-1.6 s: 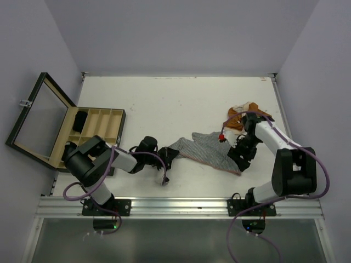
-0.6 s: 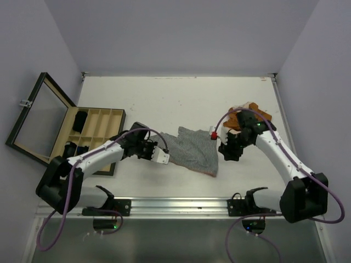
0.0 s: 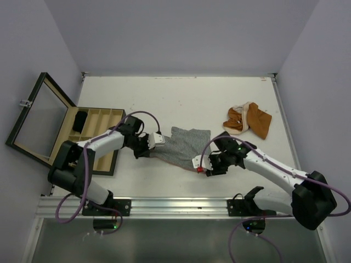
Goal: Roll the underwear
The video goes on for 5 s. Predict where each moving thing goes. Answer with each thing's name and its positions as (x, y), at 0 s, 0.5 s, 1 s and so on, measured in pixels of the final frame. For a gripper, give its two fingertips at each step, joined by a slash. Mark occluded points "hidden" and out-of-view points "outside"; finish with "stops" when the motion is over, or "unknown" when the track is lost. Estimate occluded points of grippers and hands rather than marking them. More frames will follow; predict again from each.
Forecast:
gray striped underwear: (184, 147) (184, 147) (182, 146) (175, 144) (183, 159) (182, 145) (183, 139) stops
robot's left gripper: (149, 156)/(149, 156) (150, 156)/(150, 156) (150, 155)/(150, 155) (147, 128)/(147, 128) (141, 133)/(141, 133) (155, 113)/(157, 116) (149, 111)/(154, 116) (152, 136)/(155, 139) (151, 136)/(155, 140) (151, 139)/(154, 142) (151, 120)/(156, 125)
robot's right gripper: (211, 173)/(209, 166) (211, 176)/(208, 169) (207, 171)/(207, 171) (213, 148)/(213, 148) (221, 147)/(221, 147) (211, 121)/(213, 116) (211, 122)/(212, 121) (203, 158)/(203, 158) (186, 144)/(186, 144) (207, 136)/(207, 136) (192, 160)/(193, 160)

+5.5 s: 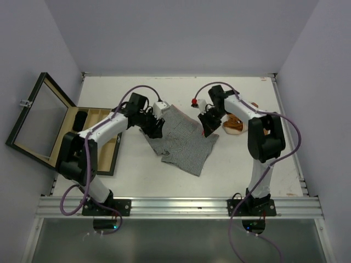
gray striped underwear: (180, 140) (182, 152) (181, 148) (181, 148) (181, 148) (181, 148) (181, 147) (183, 142) (184, 149) (187, 166) (187, 167)
robot's left gripper: (157, 130)/(162, 136) (157, 138)/(162, 143) (163, 125)/(168, 130) (159, 102)/(165, 108) (159, 112)/(164, 115) (160, 110)/(165, 113) (164, 112)/(165, 112) (163, 104)/(163, 104) (164, 126)/(164, 126) (168, 167)/(168, 167) (163, 164)/(163, 169)
robot's right gripper: (206, 136)/(206, 136) (206, 165)/(206, 165) (191, 139)/(192, 138) (197, 113)/(204, 111) (198, 115)/(204, 114) (200, 118)/(201, 118) (200, 119)/(201, 118) (201, 108)/(201, 108) (205, 128)/(206, 127) (211, 173)/(210, 172) (209, 170)/(209, 165)

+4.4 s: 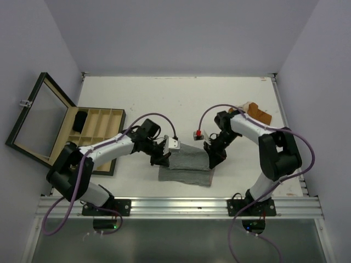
gray striped underwear: (186, 166) (187, 167) (187, 167) (183, 153) (180, 145) stops
robot's left gripper: (169, 165)/(169, 165) (164, 166)/(164, 169) (168, 152)/(168, 158) (167, 150)/(168, 152) (168, 132)/(171, 138) (192, 131)/(195, 136) (198, 129)/(201, 134) (200, 138)/(202, 141) (200, 139)/(200, 139) (206, 144)/(206, 144) (204, 151)/(204, 151)
robot's right gripper: (210, 167)/(210, 167) (210, 173)/(209, 167) (205, 158)/(206, 158) (196, 141)/(196, 141) (204, 123)/(205, 122) (208, 144)/(209, 145) stops

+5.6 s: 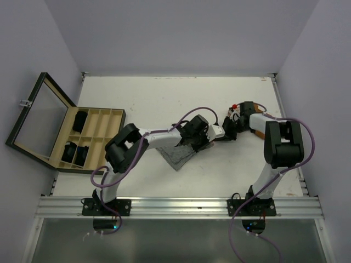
robot's left gripper: (204, 148)/(204, 148) (204, 148)/(204, 148) (206, 145)/(206, 145) (206, 147)/(206, 147) (206, 146)/(207, 149) (205, 146)/(207, 149) (199, 137)/(201, 143) (175, 157)/(175, 160) (175, 158)/(176, 162) stops
robot's right gripper: (214, 140)/(214, 140) (213, 143)/(213, 143) (212, 143)/(213, 143) (217, 139)/(217, 139) (213, 138)/(214, 139) (207, 142)/(207, 142) stops

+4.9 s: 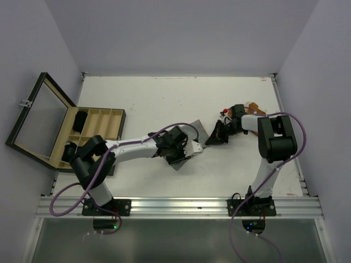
robot's left gripper: (177, 157)/(178, 162) (177, 159)/(178, 162) (177, 161)/(177, 162) (178, 158)/(178, 158) (179, 163)/(179, 163) (180, 169)/(180, 169) (179, 155)/(181, 162) (165, 144)/(168, 148) (172, 128)/(175, 135) (201, 143)/(202, 148) (197, 150)/(199, 153)
robot's right gripper: (206, 143)/(206, 144) (206, 143)/(206, 144) (206, 143)/(206, 144) (206, 143)/(206, 144) (206, 143)/(206, 144) (206, 143)/(206, 144) (206, 143)/(207, 144) (205, 150)/(205, 151) (202, 126)/(203, 127) (199, 126)/(199, 126) (197, 135)/(197, 135)

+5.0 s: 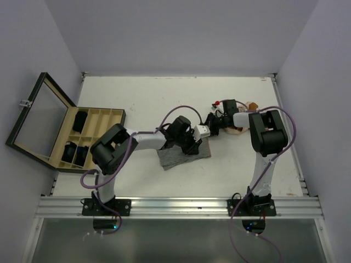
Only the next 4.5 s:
robot's left gripper: (197, 150)/(198, 153) (194, 149)/(196, 154) (171, 120)/(174, 124) (163, 131)/(166, 132) (162, 111)/(165, 114) (168, 137)/(170, 138) (166, 127)/(168, 130) (169, 152)/(171, 154) (167, 147)/(169, 149) (167, 142)/(170, 144)
robot's right gripper: (197, 134)/(197, 135) (197, 128)/(198, 128) (194, 123)/(196, 124) (197, 135)/(199, 136) (201, 137)/(202, 138) (200, 144)/(202, 145) (201, 135)/(202, 136) (197, 155)/(198, 156) (199, 150)/(200, 150) (206, 150)/(207, 150)

